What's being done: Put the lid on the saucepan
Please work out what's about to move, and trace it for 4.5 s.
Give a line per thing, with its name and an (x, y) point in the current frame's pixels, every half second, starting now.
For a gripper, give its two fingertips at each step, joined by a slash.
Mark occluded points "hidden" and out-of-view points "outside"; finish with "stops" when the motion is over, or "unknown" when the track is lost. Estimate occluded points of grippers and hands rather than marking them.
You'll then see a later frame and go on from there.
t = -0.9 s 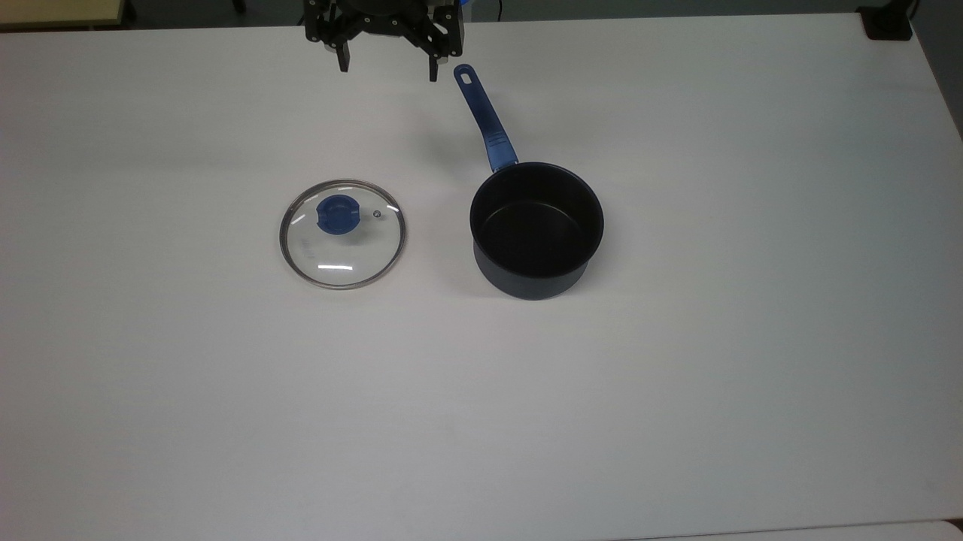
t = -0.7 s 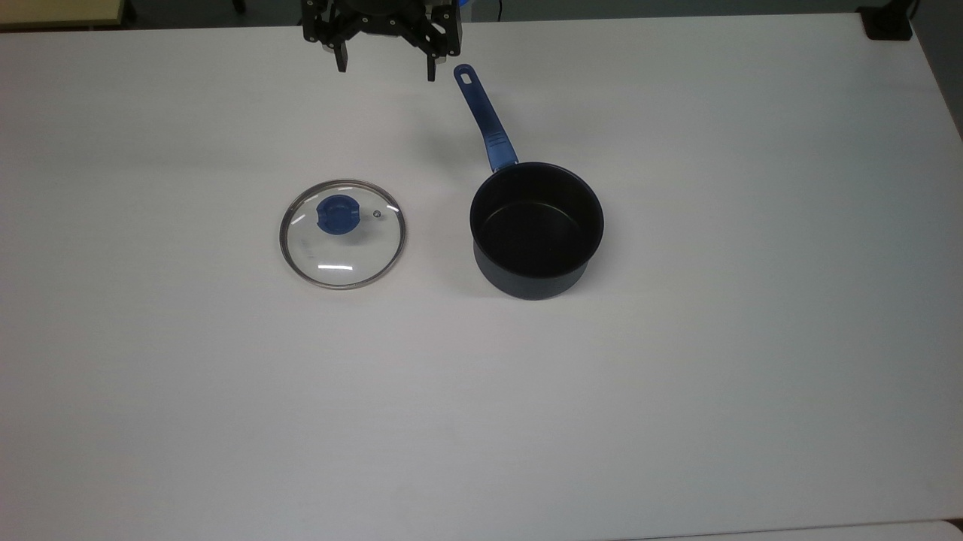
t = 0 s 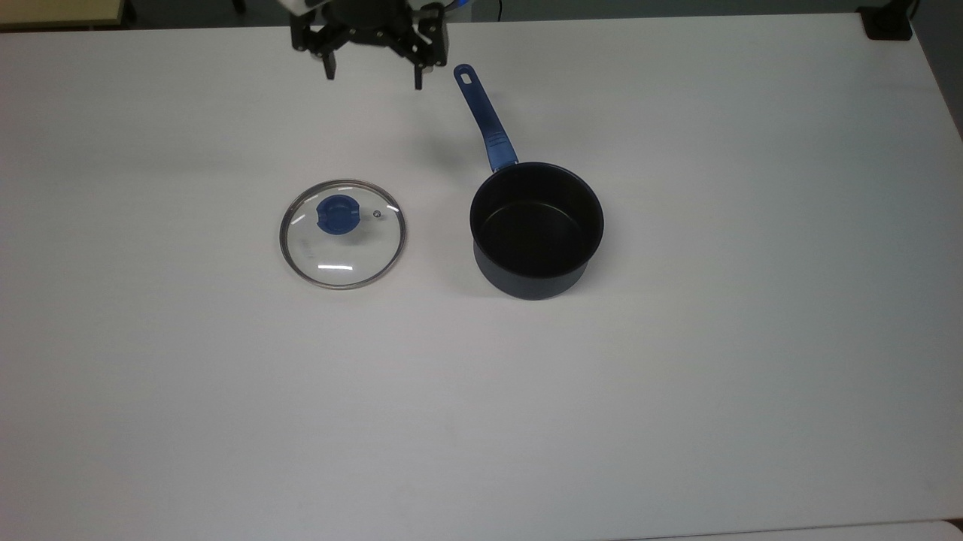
glass lid with blue knob: (343, 233) (343, 233) (343, 233) (343, 233) (339, 233) (361, 228) (451, 207) (529, 202) (541, 217) (539, 221)
gripper: (335, 74)/(414, 83) (313, 129)/(387, 130) (303, 193)/(371, 192) (299, 214)/(361, 213) (310, 219)/(359, 218) (313, 215)/(356, 214) (439, 186)/(484, 184) (513, 179)/(557, 177) (522, 197)/(566, 195) (493, 192)/(565, 191)

